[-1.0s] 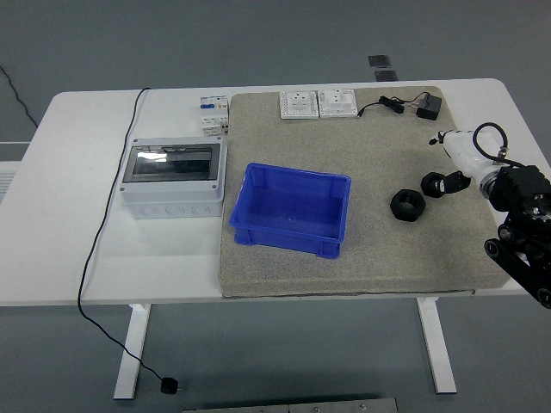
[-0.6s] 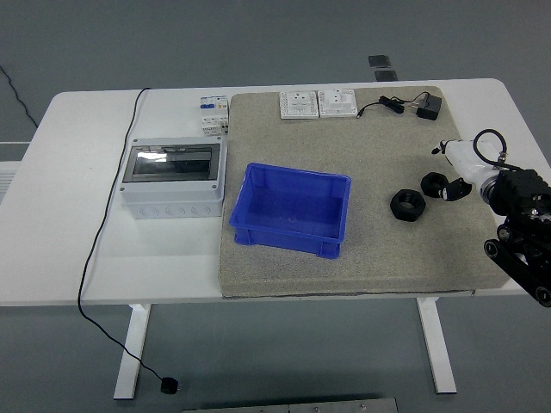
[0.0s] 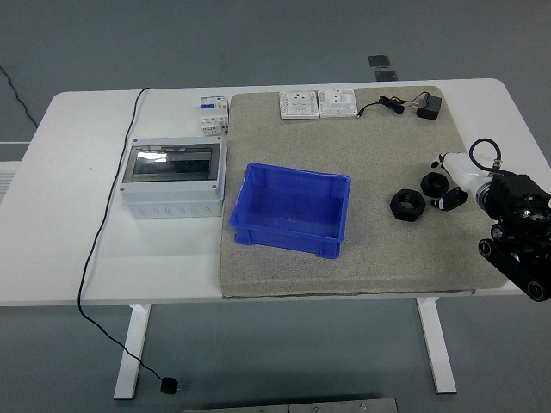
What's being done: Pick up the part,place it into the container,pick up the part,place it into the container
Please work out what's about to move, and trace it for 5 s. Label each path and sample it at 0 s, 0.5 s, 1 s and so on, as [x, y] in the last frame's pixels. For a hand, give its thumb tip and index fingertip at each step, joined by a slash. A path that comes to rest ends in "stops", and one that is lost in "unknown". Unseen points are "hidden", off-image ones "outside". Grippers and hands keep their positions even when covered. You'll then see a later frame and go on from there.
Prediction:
small black hex nut: [434, 184] [435, 184] [441, 169] [334, 162] [290, 190] [264, 211] [256, 219] stops
large black hex nut: [407, 205] [407, 205] [407, 205] [407, 205] hidden hidden [407, 205] [407, 205] [407, 207] [413, 205] [328, 169]
white and black robot hand: [433, 204]/[432, 166] [435, 202]/[432, 168] [441, 186]/[436, 155] [340, 184]/[325, 146] [300, 211]/[279, 174] [301, 217]/[284, 180] [365, 214]/[356, 174] [397, 219]/[402, 175] [396, 226]/[402, 186] [408, 223]/[406, 188] [325, 190]/[317, 150]

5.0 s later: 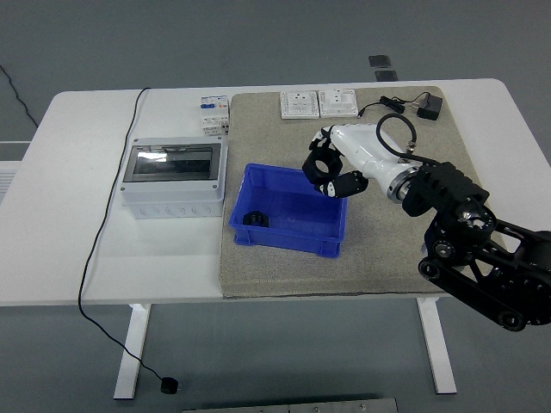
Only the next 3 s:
large black hex nut: [322, 166] [313, 191] [283, 227] stops
white and black robot hand: [319, 188]/[311, 147] [316, 213]/[300, 174] [310, 207]/[296, 160] [393, 153]/[409, 129] [439, 176]/[444, 165] [471, 195]/[462, 172] [474, 189]/[467, 166]

